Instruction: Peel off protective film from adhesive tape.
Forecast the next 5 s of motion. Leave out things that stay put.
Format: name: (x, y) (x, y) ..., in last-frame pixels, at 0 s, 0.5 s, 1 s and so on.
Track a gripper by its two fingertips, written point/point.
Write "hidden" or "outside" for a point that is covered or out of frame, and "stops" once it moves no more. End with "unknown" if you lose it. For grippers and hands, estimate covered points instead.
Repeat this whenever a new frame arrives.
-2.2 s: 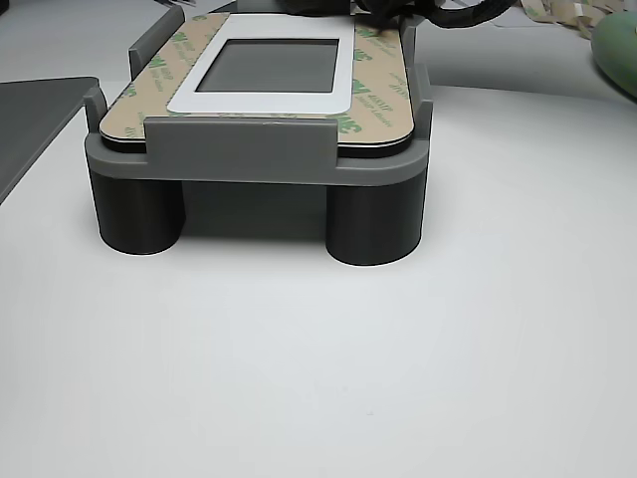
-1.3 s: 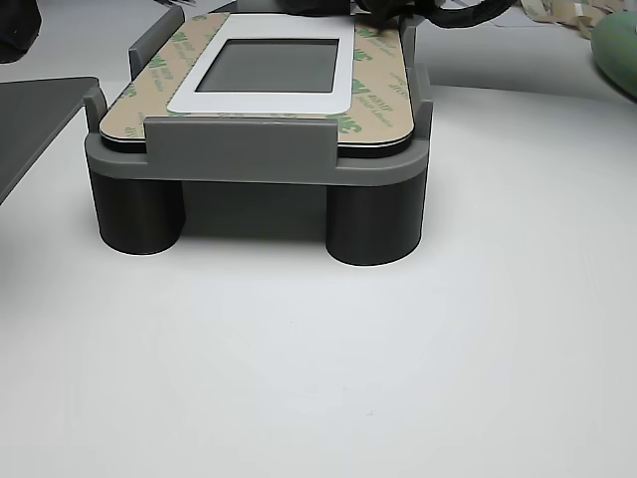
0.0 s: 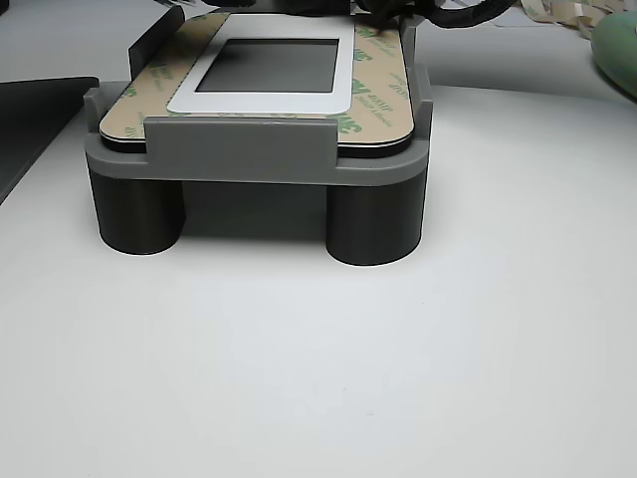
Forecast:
left gripper: (217, 5)/(245, 5) (227, 12)/(252, 12) (237, 18)/(258, 18) (240, 21)/(260, 21) (240, 20)/(260, 21) (239, 20)/(259, 21) (239, 24)/(257, 24) (237, 26)/(255, 26) (234, 26)/(252, 25) (233, 20)/(252, 20) (233, 15)/(253, 15)

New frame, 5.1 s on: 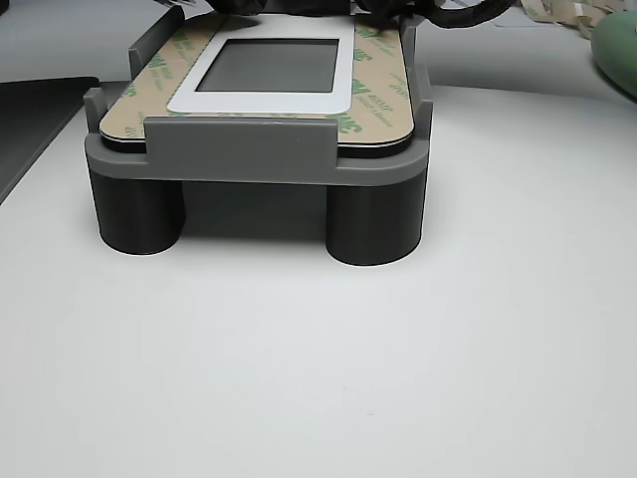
left gripper: (233, 14)/(253, 14) (234, 19)/(253, 18) (235, 24)/(254, 22) (237, 25)/(255, 23) (238, 19)/(257, 18) (240, 13)/(260, 13) (240, 17)/(259, 17) (238, 27)/(256, 26) (231, 25)/(249, 24) (225, 23)/(243, 22) (220, 21)/(239, 20)

